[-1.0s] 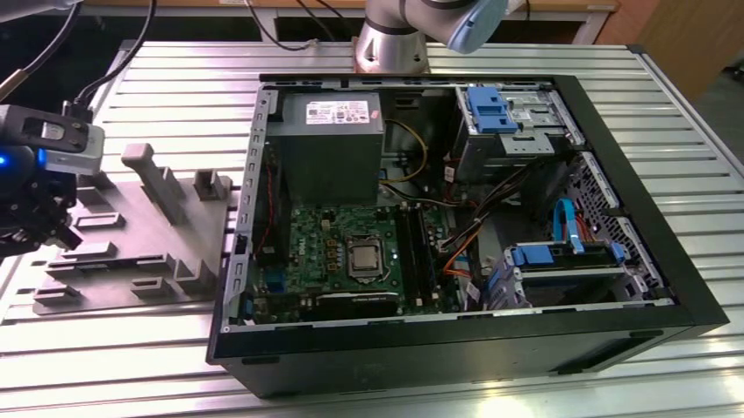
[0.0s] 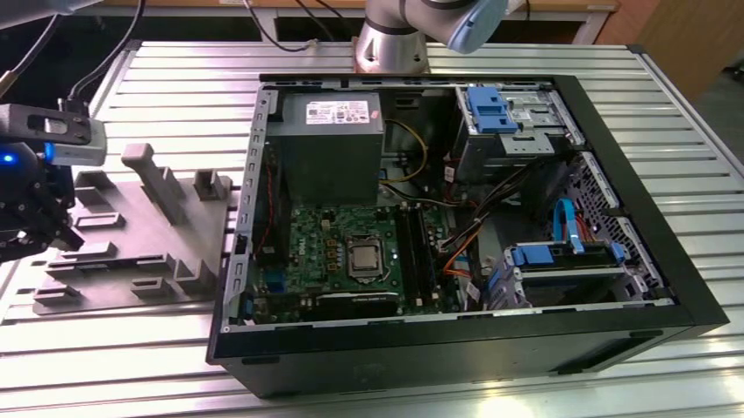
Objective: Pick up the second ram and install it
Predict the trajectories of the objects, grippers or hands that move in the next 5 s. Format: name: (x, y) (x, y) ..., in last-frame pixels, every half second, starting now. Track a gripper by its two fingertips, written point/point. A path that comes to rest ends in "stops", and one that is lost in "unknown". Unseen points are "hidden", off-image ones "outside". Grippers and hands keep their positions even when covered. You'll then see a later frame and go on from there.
gripper: (79, 252)/(79, 252) (81, 254)/(81, 255) (84, 256)/(84, 256) (88, 256)/(88, 257) (91, 256)/(91, 257) (92, 257)/(92, 257) (95, 259)/(95, 260) (96, 261)/(96, 261) stops

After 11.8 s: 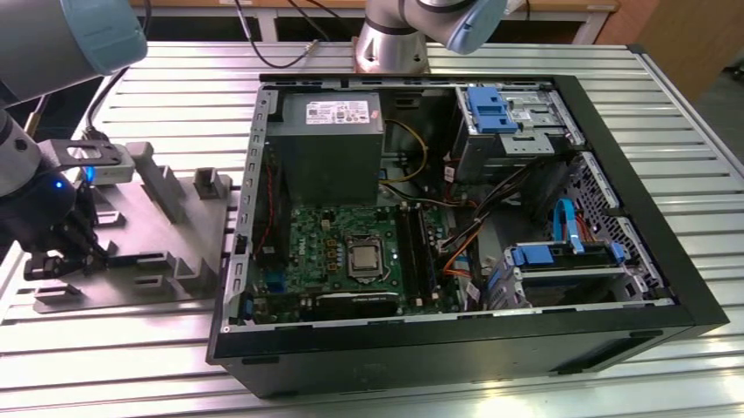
RAM stick: (109, 264) (109, 264) (109, 264) (109, 264) (109, 264) (109, 264) (105, 261) (101, 258) (98, 254) (95, 251) (92, 247)
gripper: (106, 266)/(105, 268) (106, 266)/(105, 268) (106, 266)/(106, 268) (107, 266)/(106, 268) (107, 266)/(106, 268) (107, 266)/(106, 268) (105, 264)/(104, 266) (102, 262)/(101, 264) (100, 259)/(99, 261) (95, 255)/(94, 257) (91, 252)/(90, 254)

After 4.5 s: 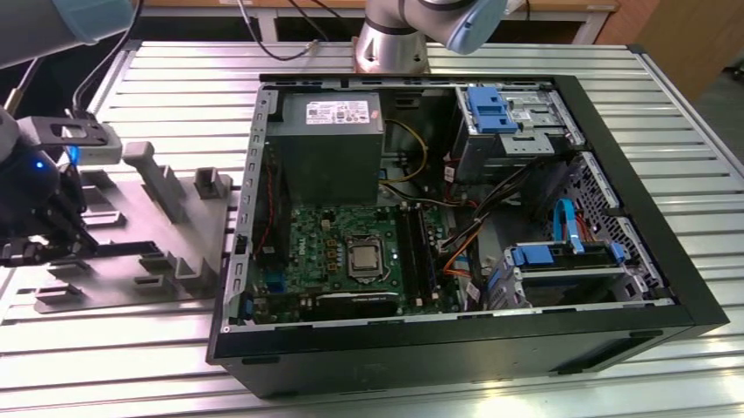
RAM stick: (95, 251) (92, 247) (88, 243) (83, 238) (77, 232) (69, 226) (62, 219) (55, 211) (46, 204) (37, 196) (27, 186)
gripper: (95, 255)/(94, 257) (91, 252)/(90, 254) (87, 248)/(86, 250) (81, 243)/(81, 246) (74, 237)/(73, 239) (67, 231)/(66, 233) (59, 224)/(58, 227) (51, 217)/(50, 219) (43, 210)/(42, 212) (33, 201)/(32, 204) (22, 191)/(21, 194)

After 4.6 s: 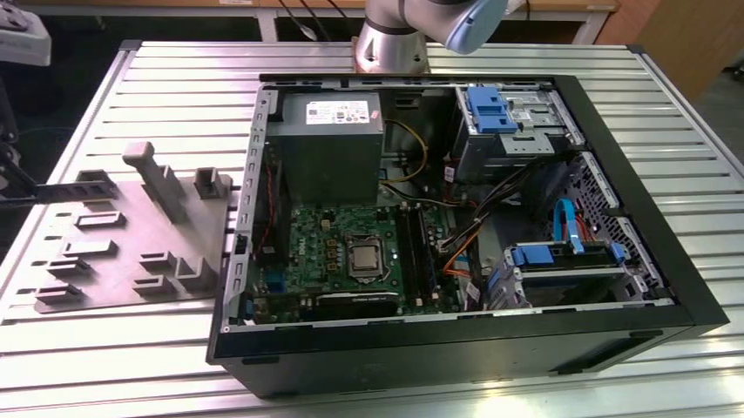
RAM stick: (35, 194) (25, 184) (15, 174) (6, 164) (1, 157) (0, 155) (1, 153) (5, 153) (10, 153) (17, 153) (27, 153)
gripper: (31, 199)/(30, 202) (20, 189)/(19, 192) (10, 179)/(8, 182) outside outside outside outside outside (0, 159)/outside (7, 159)/(5, 161) (15, 158)/(13, 161)

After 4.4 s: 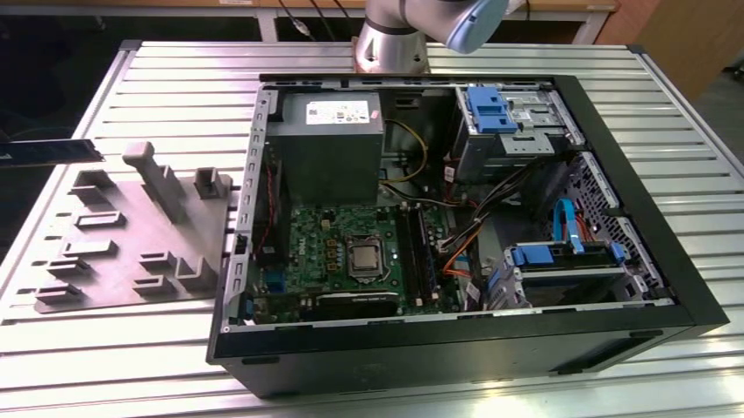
RAM stick: (15, 153) (25, 153) (35, 152) (45, 152) (55, 152) (64, 152) (74, 152) (83, 152) (89, 152) (93, 152) (96, 151)
gripper: (5, 159)/(4, 161) (13, 159)/(12, 161) (24, 158)/(23, 161) (38, 158)/(37, 160) (51, 157)/(50, 160) (60, 157)/(59, 160) (69, 157)/(68, 159) (77, 156)/(76, 159) (83, 156)/(82, 159) (86, 156)/(85, 159) (89, 156)/(89, 158)

